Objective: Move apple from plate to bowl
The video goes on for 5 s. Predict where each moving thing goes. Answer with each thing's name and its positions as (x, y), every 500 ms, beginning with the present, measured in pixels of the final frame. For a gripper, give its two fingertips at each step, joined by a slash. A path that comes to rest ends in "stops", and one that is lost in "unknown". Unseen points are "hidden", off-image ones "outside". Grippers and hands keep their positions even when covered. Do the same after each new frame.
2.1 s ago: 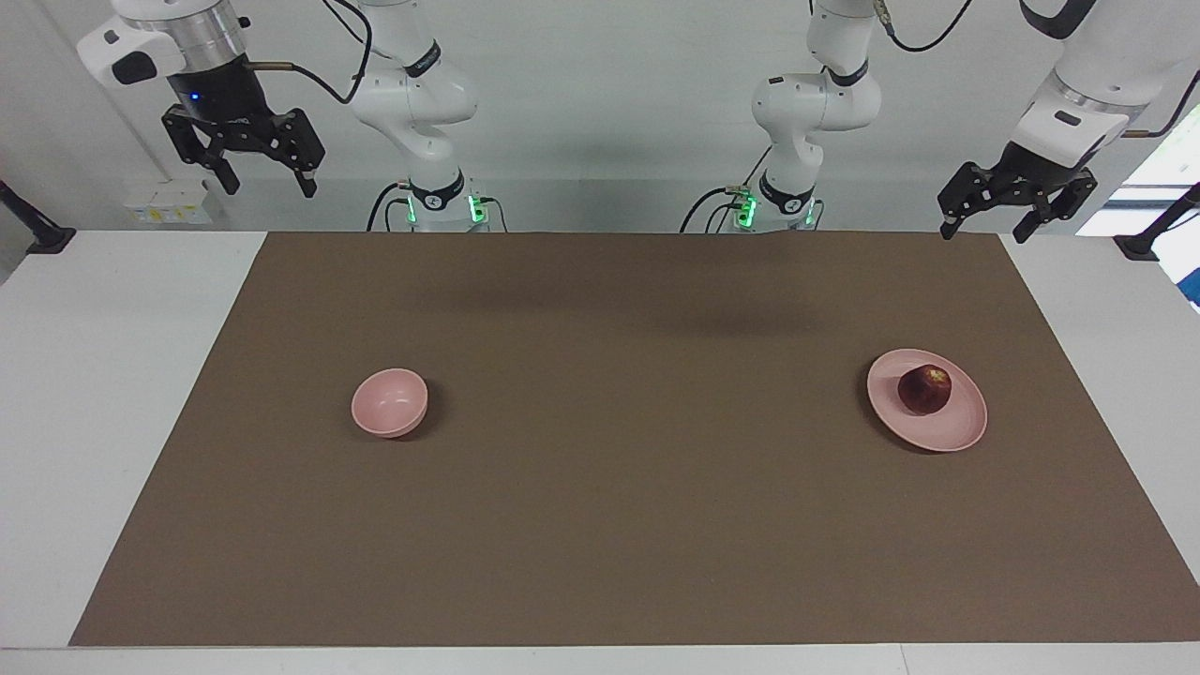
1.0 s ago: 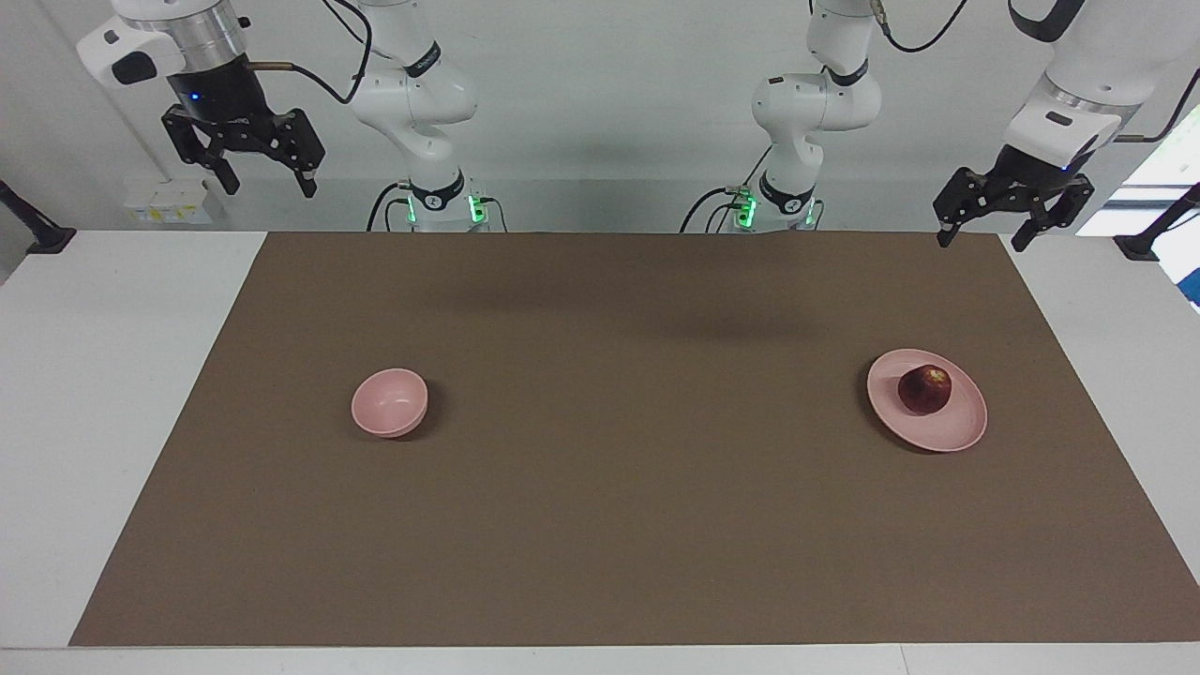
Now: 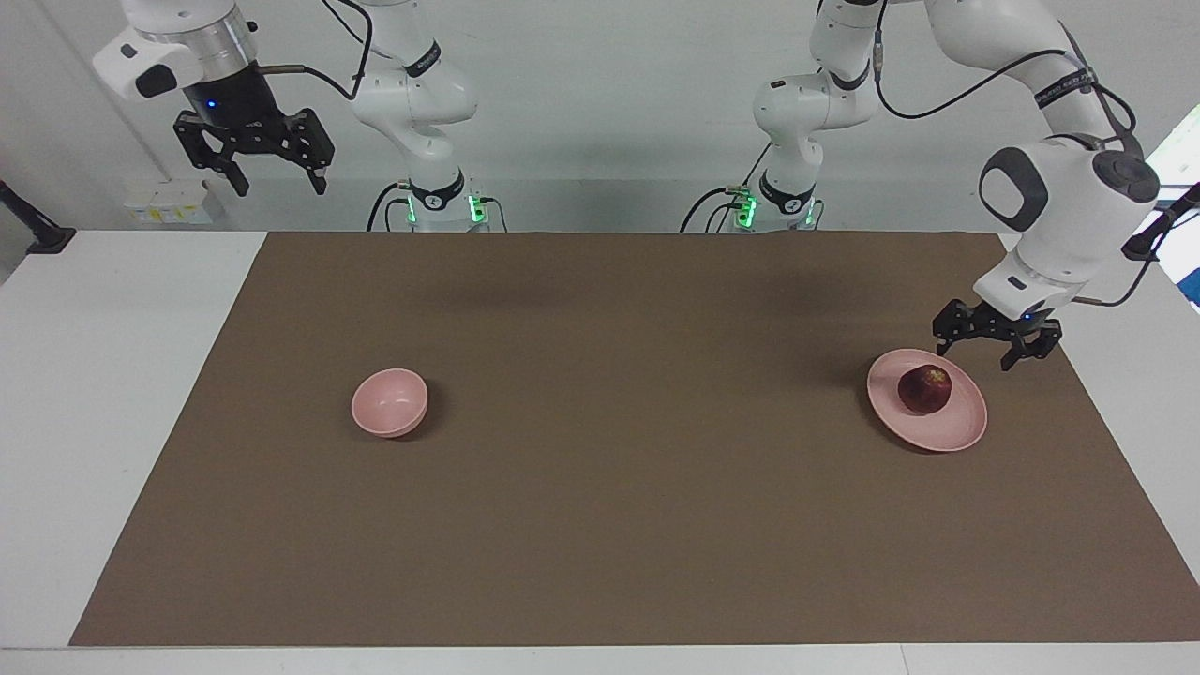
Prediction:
dark red apple: (924, 388) (924, 388) (925, 388) (926, 386) (919, 365) (815, 342) (719, 317) (634, 288) (614, 281) (604, 278) (602, 277)
robot's left gripper: (943, 354)/(1003, 366) (915, 373)/(971, 382) (910, 383)/(964, 389) (913, 389)/(952, 393) (908, 361)/(949, 366) (804, 337)/(843, 341) (704, 312)/(742, 315) (621, 280)/(658, 287) (596, 273)/(632, 283) stops
robot's right gripper: (246, 190)/(318, 189) (303, 230)/(369, 224) (354, 273)/(417, 266) (406, 305)/(464, 300) (455, 298)/(509, 299) (513, 276)/(545, 296) (566, 263)/(591, 296) (583, 266)/(603, 306) (581, 272)/(599, 313) (578, 262)/(597, 303) (583, 258)/(603, 299)

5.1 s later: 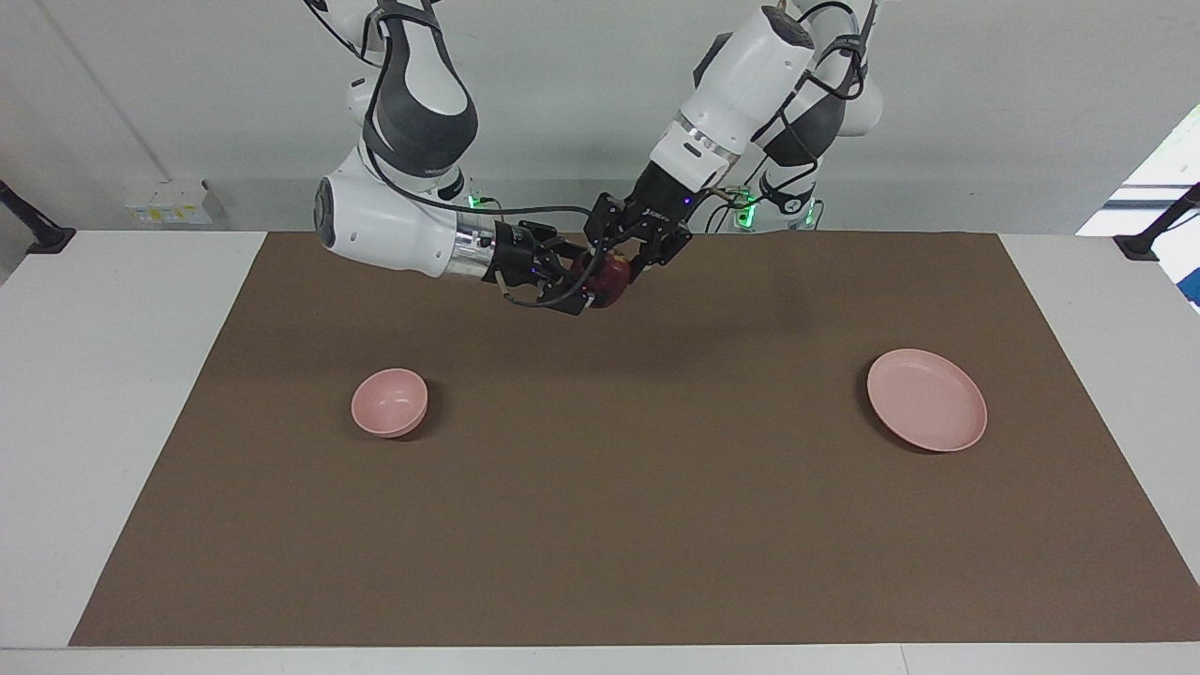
dark red apple: (602, 277) (602, 277) (602, 277) (593, 278) (553, 286) (479, 316) (423, 360) (392, 390) stops
robot's left gripper: (588, 270)/(624, 280) (587, 270)/(622, 280) (586, 270)/(622, 280) (585, 267)/(631, 280) (601, 276)/(653, 288) (712, 317)/(765, 325) (780, 337)/(839, 343) (881, 288)/(948, 295) (926, 206)/(996, 216) (925, 194)/(996, 204) (932, 187)/(1003, 196)
robot's right gripper: (585, 257)/(604, 297) (590, 254)/(611, 293) (595, 259)/(613, 291) (593, 259)/(611, 290) (550, 269)/(572, 292) (461, 303)/(497, 310) (401, 364)/(446, 359) (368, 391)/(414, 383) (366, 392)/(411, 383) stops

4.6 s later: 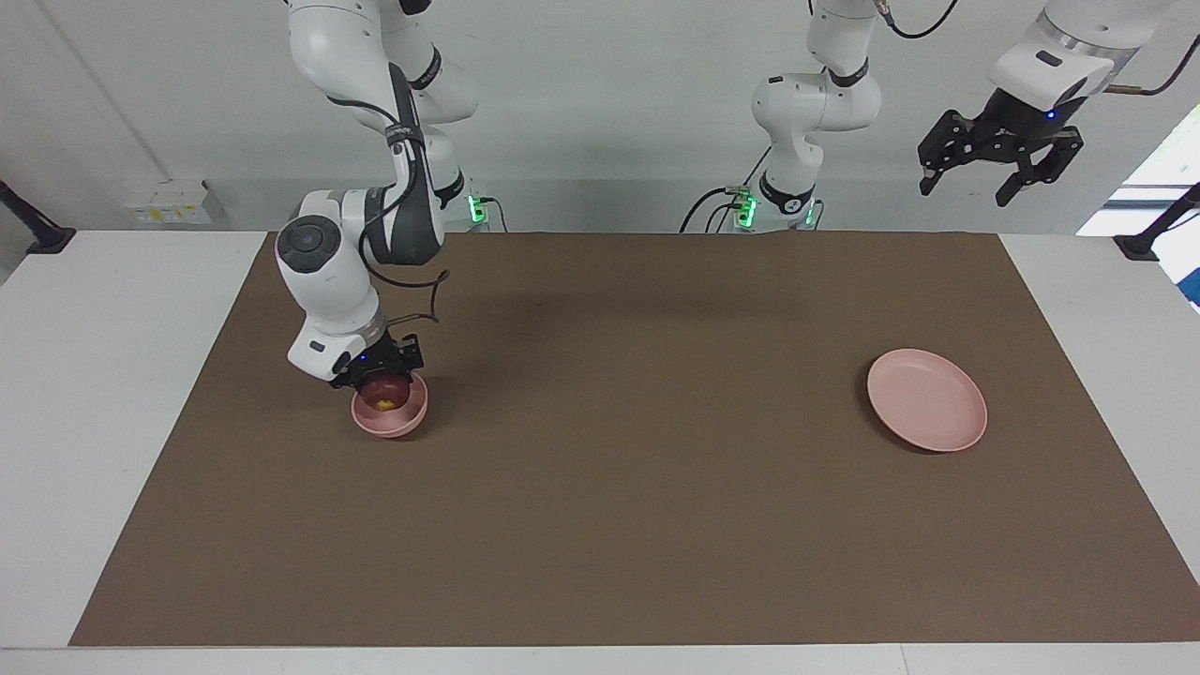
robot's right gripper: (363, 390)/(407, 379) (362, 392)/(405, 382) (365, 393)/(408, 382) (366, 396)/(409, 385) (366, 399)/(410, 389) (369, 400)/(415, 390) (356, 404)/(412, 393) (339, 351)/(401, 351) (294, 240)/(361, 246) (258, 193)/(325, 201) (262, 193)/(328, 201)

